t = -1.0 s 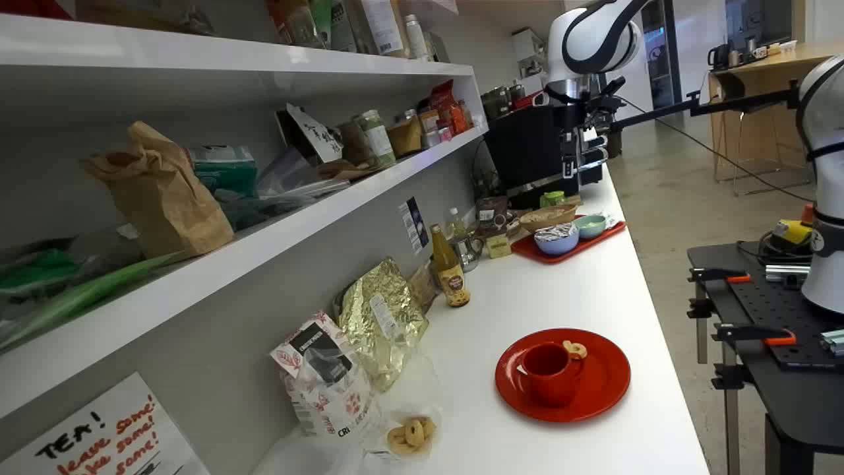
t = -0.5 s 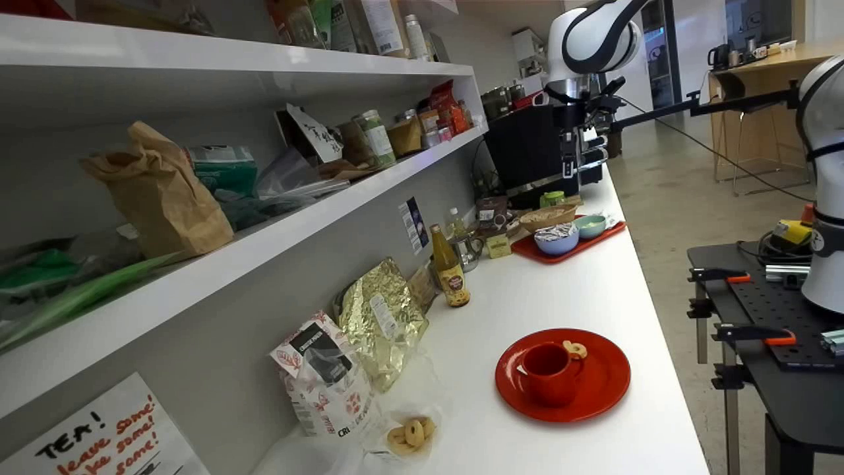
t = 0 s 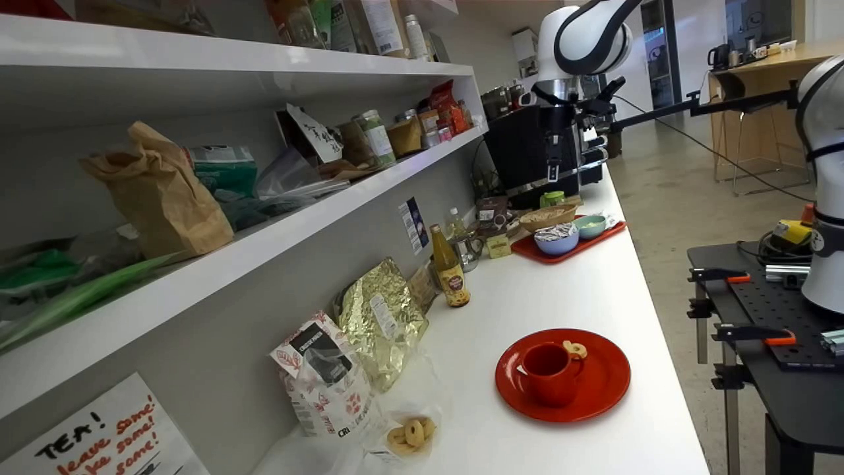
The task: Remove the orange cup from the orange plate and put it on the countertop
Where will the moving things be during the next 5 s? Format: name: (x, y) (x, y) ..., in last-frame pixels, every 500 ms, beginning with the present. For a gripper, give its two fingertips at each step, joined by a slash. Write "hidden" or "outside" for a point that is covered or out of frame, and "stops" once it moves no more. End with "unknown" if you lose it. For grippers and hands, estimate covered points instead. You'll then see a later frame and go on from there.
orange-red cup: (550, 373) (550, 373) (550, 373) (550, 373) (550, 373) (550, 373) (550, 373) (548, 363) (540, 353) (532, 365) (538, 400)
gripper: (550, 175)/(552, 182) (514, 195)/(517, 203) (506, 248)/(510, 259) (515, 293)/(522, 307) (524, 313)/(532, 328) (532, 326)/(542, 343) (538, 339)/(545, 350) (542, 342)/(542, 343) (533, 333)/(533, 334) (520, 339)/(521, 341) (521, 374)/(523, 375)

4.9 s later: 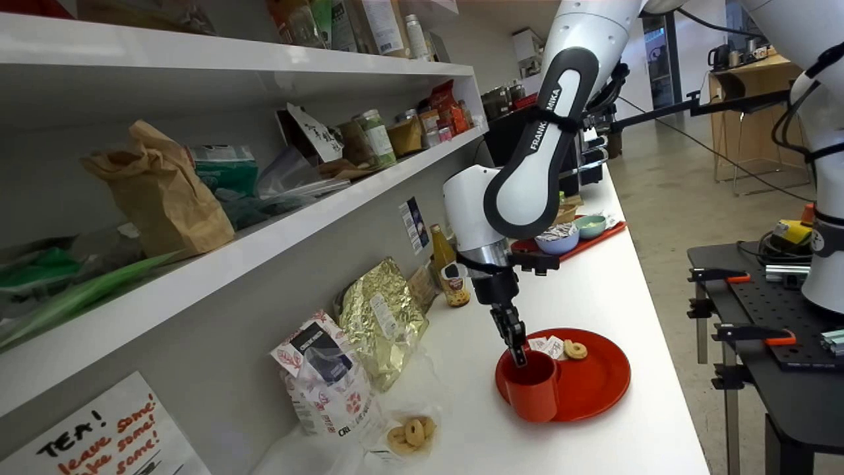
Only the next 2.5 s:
orange-red cup: (531, 385) (556, 440) (589, 471) (605, 472) (620, 473) (630, 474)
gripper: (519, 362)/(520, 364) (533, 409)/(536, 411) (558, 449)/(562, 452) (569, 460)/(572, 463) (593, 474)/outside (587, 467)/outside

